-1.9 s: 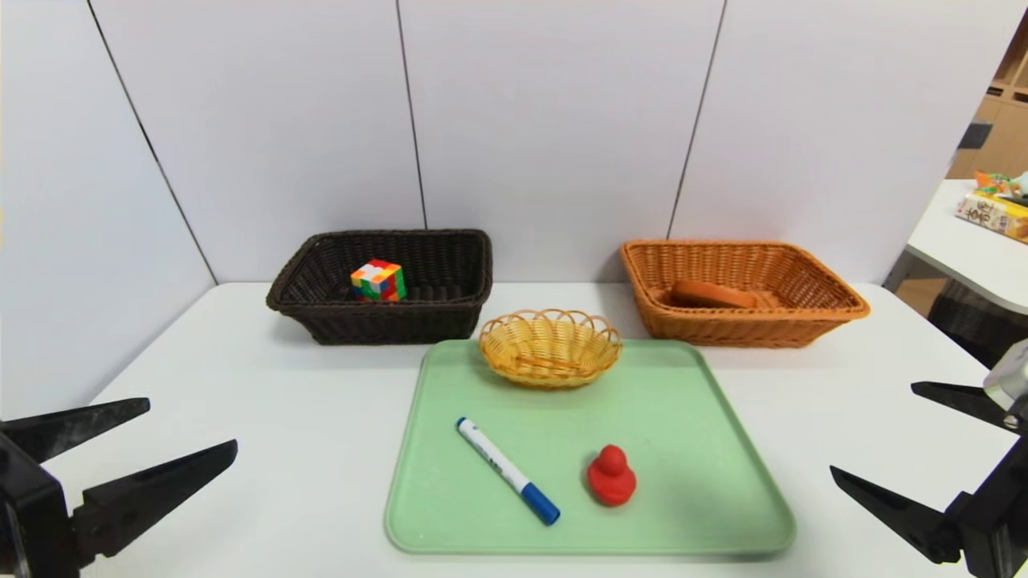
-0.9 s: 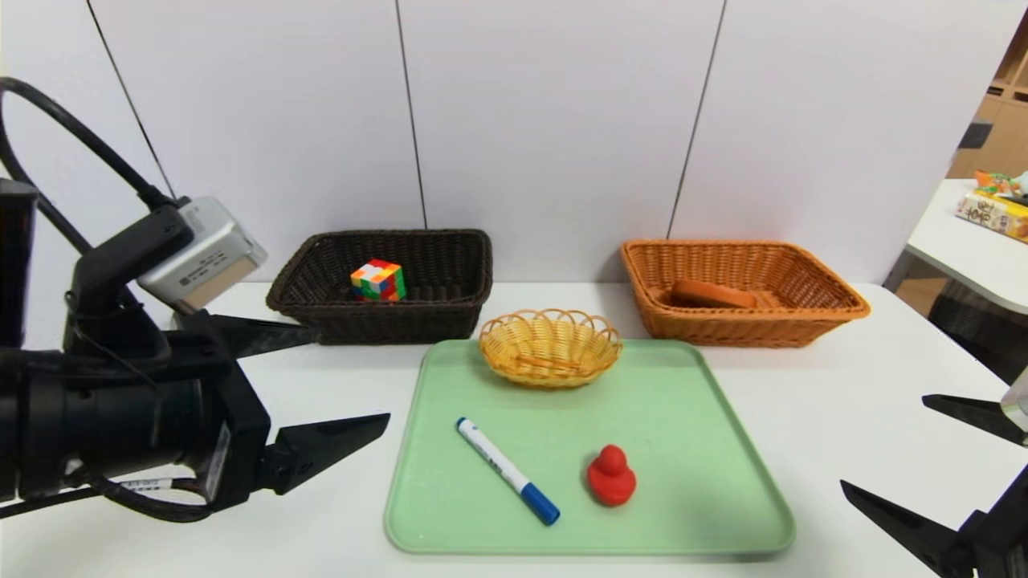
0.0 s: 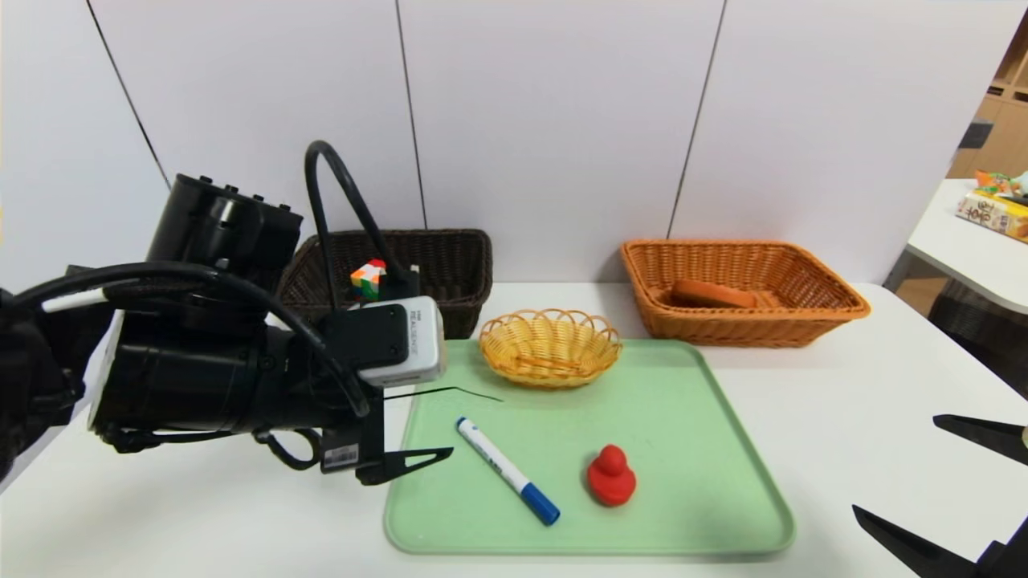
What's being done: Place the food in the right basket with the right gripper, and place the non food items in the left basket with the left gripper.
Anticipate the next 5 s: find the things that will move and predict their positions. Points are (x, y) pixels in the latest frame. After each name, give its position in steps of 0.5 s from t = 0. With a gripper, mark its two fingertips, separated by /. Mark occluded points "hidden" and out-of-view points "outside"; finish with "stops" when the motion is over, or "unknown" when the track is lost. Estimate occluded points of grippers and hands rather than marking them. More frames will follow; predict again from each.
left gripper: (453, 451)/(427, 342) (438, 457)/(424, 348) (406, 466)/(415, 364) (386, 511)/(419, 406) (430, 509)/(463, 408) (451, 508)/(489, 412) (472, 508)/(515, 417) (485, 512)/(529, 426) (493, 517)/(534, 438) (504, 501)/(529, 455) (506, 478)/(518, 460)
right gripper: (851, 507)/(933, 419) (856, 513)/(936, 424) (861, 524)/(942, 433) (865, 534)/(945, 441) (863, 536)/(942, 443) (859, 533)/(938, 440) (855, 531)/(933, 438) (852, 529)/(931, 437) (851, 528)/(929, 436) (848, 524)/(925, 433) (846, 521)/(925, 431)

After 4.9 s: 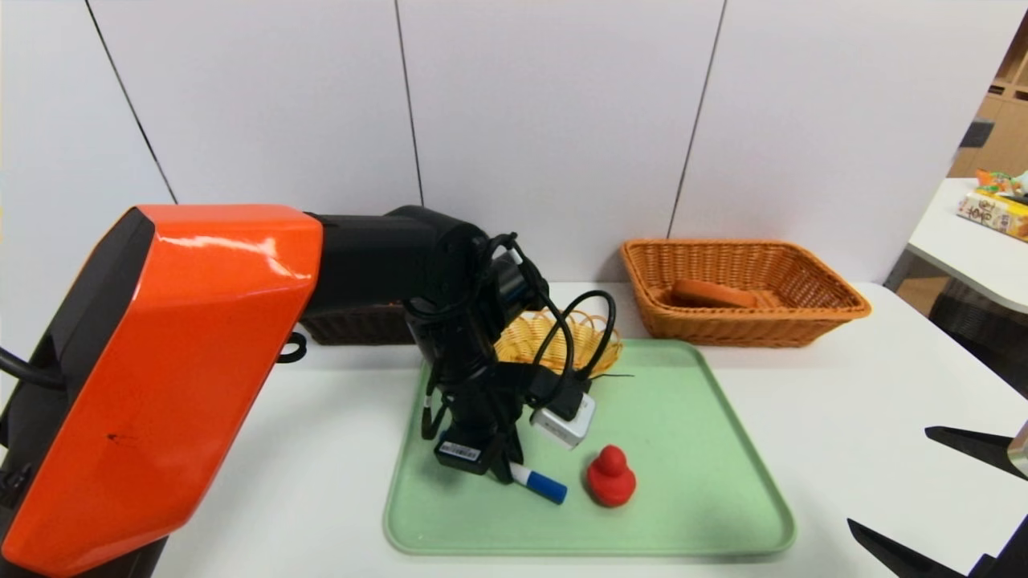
white marker with blue cap: (511, 470) (501, 442) (479, 397) (457, 306) (439, 270) (426, 274) (413, 278) (416, 302) stops
left gripper: (508, 482)/(519, 464) (499, 454)/(511, 434) (479, 409)/(491, 387) (466, 322)/(474, 299) (440, 281)/(445, 265) (429, 284)/(434, 269) (418, 287)/(422, 273) (418, 302)/(425, 267) (420, 299)/(416, 240) (434, 290)/(406, 232) (448, 281)/(397, 226)
right gripper: (846, 520)/(925, 430) (846, 523)/(924, 433) (846, 525)/(924, 433) (841, 530)/(915, 437) (835, 533)/(908, 438) (835, 535)/(908, 441) (835, 538)/(908, 443) (837, 542)/(908, 448) stops

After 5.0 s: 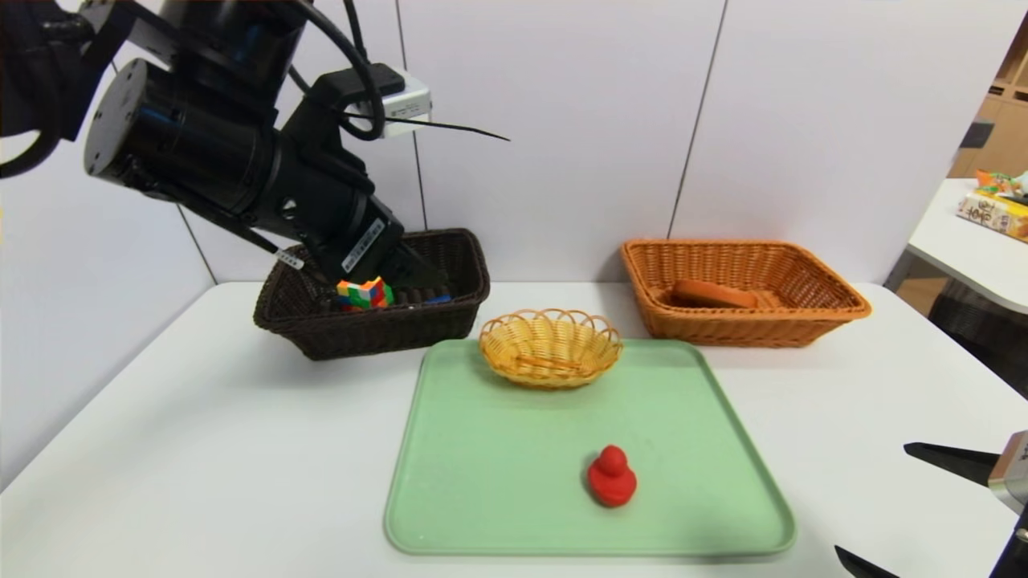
left gripper: (448, 281)/(397, 226) (406, 347)/(334, 298) (333, 433)/(242, 374) (299, 468)/(203, 410) (284, 487)/(188, 429) (278, 496)/(182, 436) (272, 507)/(177, 446) (268, 514)/(172, 452) stops
right gripper: (834, 547)/(903, 446) (826, 535)/(895, 434) (795, 489)/(867, 399) (724, 422)/(806, 355) (651, 368)/(744, 326) (617, 371)/(720, 341) (617, 417)/(726, 393) (590, 453)/(709, 443) (578, 454)/(692, 457) (562, 458)/(675, 466) (559, 469)/(669, 476)

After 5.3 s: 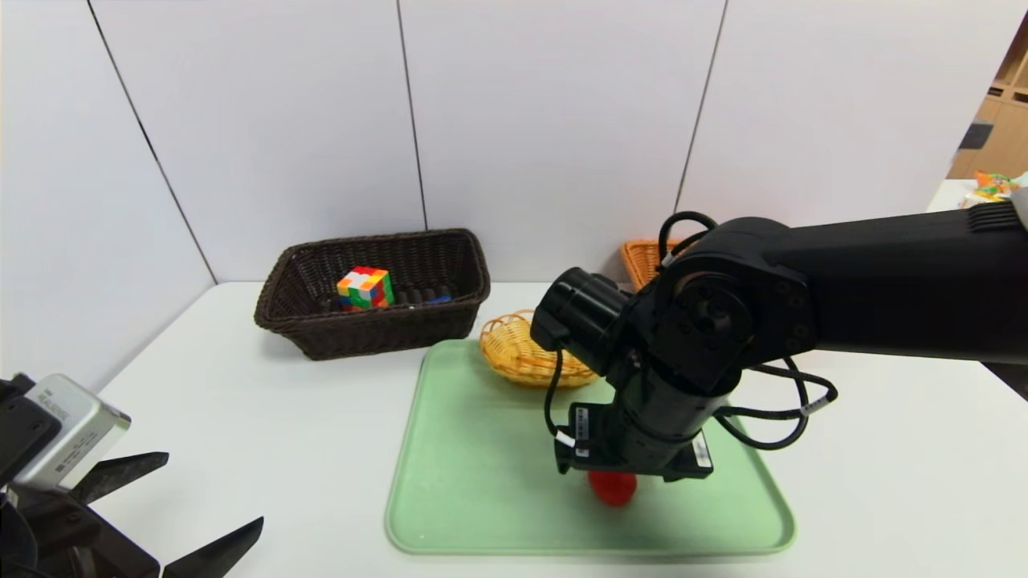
red rubber duck: (610, 477) (610, 477) (613, 478) (616, 475) (616, 445) (614, 358) (612, 270) (534, 169) (490, 159) (472, 210) (454, 261)
right gripper: (561, 472)/(668, 478) (559, 478)/(665, 486) (577, 479)/(651, 486) (590, 477)/(641, 482) (591, 446)/(641, 450) (583, 356)/(636, 355) (575, 265)/(631, 260) (499, 164)/(552, 162) (467, 162)/(511, 157) (450, 215)/(490, 206) (433, 267)/(470, 255)

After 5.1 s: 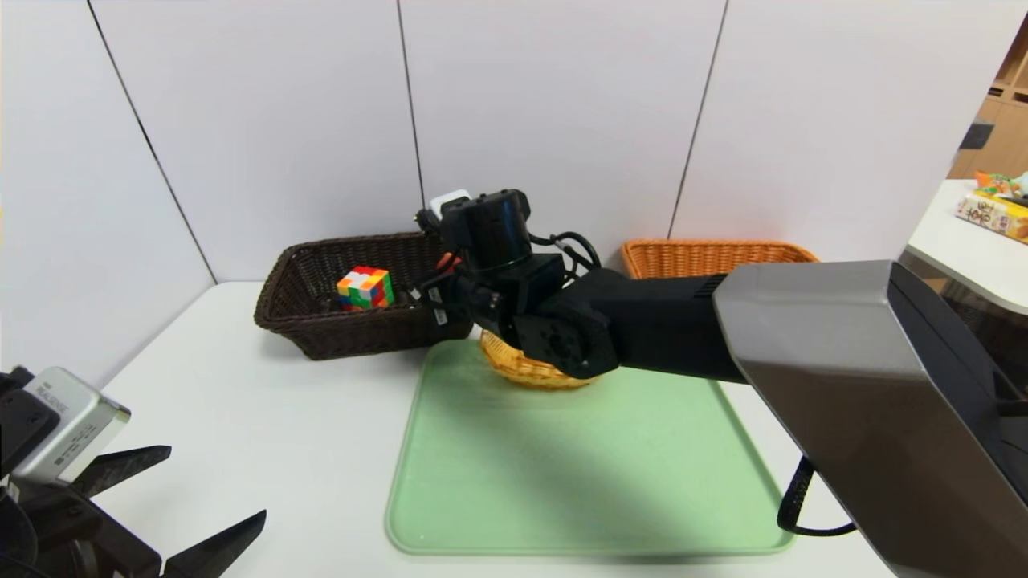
left gripper: (267, 512)/(170, 450) (265, 513)/(169, 451) (263, 515)/(168, 452) (261, 516)/(166, 453) (259, 517)/(163, 455) (255, 519)/(160, 456) (252, 520)/(156, 458) (250, 516)/(152, 456) (237, 505)/(136, 451) (209, 491)/(98, 452) (168, 492)/(46, 465)
right gripper: (431, 275)/(467, 262) (420, 275)/(469, 257) (410, 276)/(470, 252) (407, 265)/(478, 239) (465, 282)/(545, 251) (596, 389)/(686, 343) (712, 472)/(798, 403) (764, 489)/(859, 435) (800, 483)/(903, 439) (822, 485)/(930, 444) (858, 484)/(974, 453)

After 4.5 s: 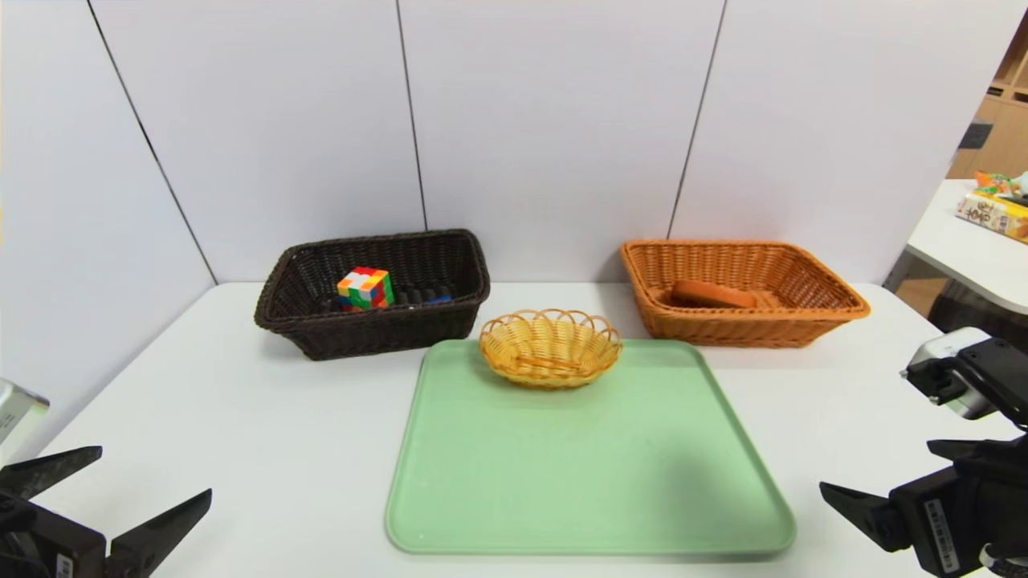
left gripper: (212, 491)/(101, 451) (171, 492)/(50, 464) (128, 493)/(0, 474) (79, 502)/(0, 484) (32, 565)/(0, 543) (27, 575)/(0, 552) outside outside outside outside outside
right gripper: (819, 485)/(927, 443) (855, 484)/(971, 452) (899, 483)/(1023, 461) (965, 493)/(1026, 472) outside outside outside outside outside outside outside

